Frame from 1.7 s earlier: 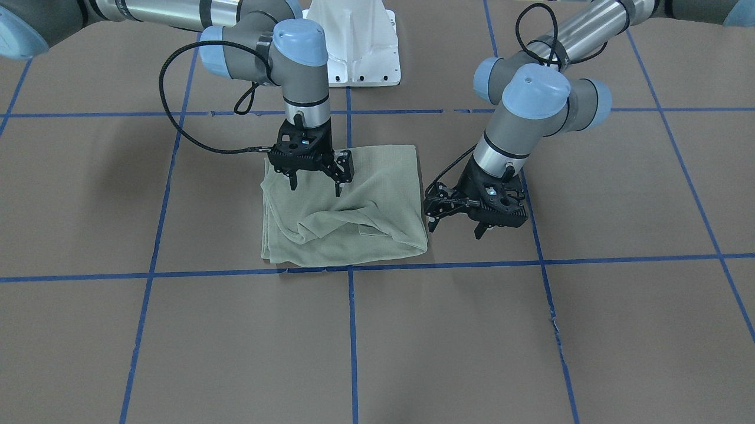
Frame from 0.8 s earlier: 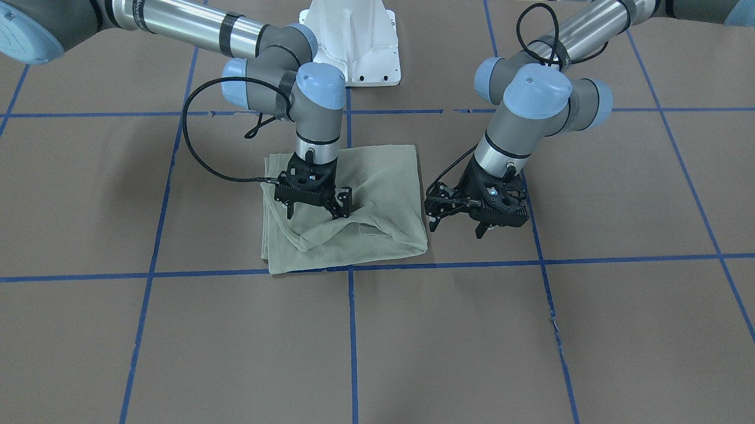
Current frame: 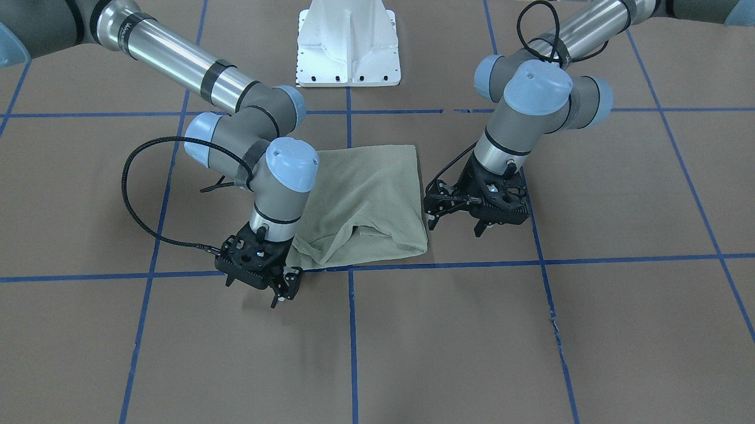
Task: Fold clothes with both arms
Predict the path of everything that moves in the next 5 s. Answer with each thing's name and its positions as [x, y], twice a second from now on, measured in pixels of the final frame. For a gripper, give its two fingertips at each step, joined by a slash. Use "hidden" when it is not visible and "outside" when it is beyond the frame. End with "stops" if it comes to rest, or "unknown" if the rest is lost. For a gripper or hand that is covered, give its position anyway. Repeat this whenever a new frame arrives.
robot's left gripper: [474, 233]/[431, 227] [474, 233]/[431, 227] [473, 233]/[431, 226] [475, 232]/[433, 226] [477, 232]/[436, 226] [477, 231]/[435, 226] [460, 229]/[420, 227] [436, 231]/[397, 230] [417, 234]/[392, 234] [411, 234]/[392, 234] [411, 237]/[409, 237]
robot's right gripper: [288, 302]/[245, 284] [332, 267]/[293, 255] [335, 257]/[309, 248] [320, 259]/[315, 258] [294, 272]/[293, 272] [290, 276]/[280, 272] [284, 264]/[241, 257] [253, 251]/[201, 250] stops

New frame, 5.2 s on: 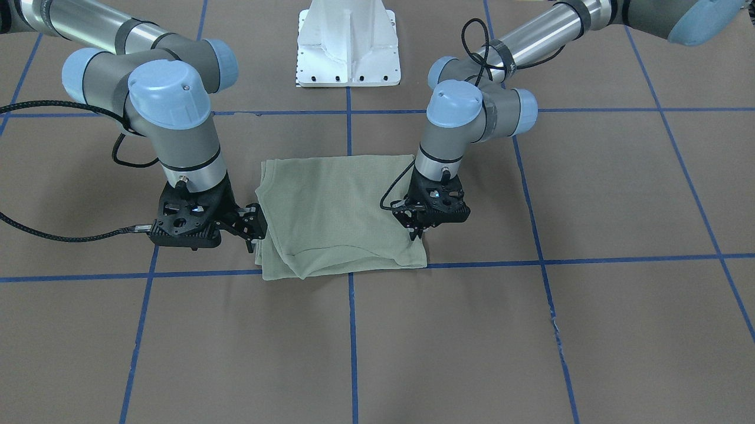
robot's left gripper: [415, 238]/[413, 238] [425, 238]/[408, 238] [433, 226]/[392, 224] [420, 235]/[380, 232] [414, 234]/[375, 231] [415, 234]/[377, 231] [430, 234]/[391, 231] [518, 208]/[472, 197] [687, 180]/[632, 166] outside/[746, 143] outside
robot's right gripper: [250, 250]/[199, 248] [250, 249]/[199, 247] [250, 249]/[199, 247] [251, 249]/[200, 247] [250, 249]/[200, 247] [251, 249]/[201, 246] [242, 251]/[191, 250] [136, 265]/[75, 275] outside outside outside

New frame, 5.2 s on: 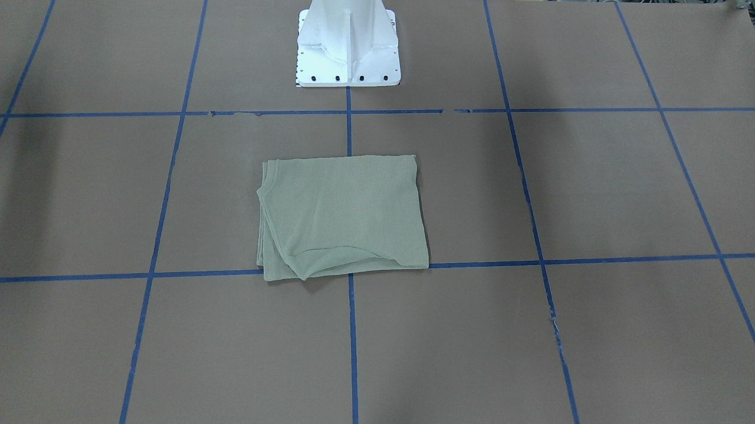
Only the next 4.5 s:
robot's left gripper: outside outside outside outside outside outside outside outside/[753, 109] stops

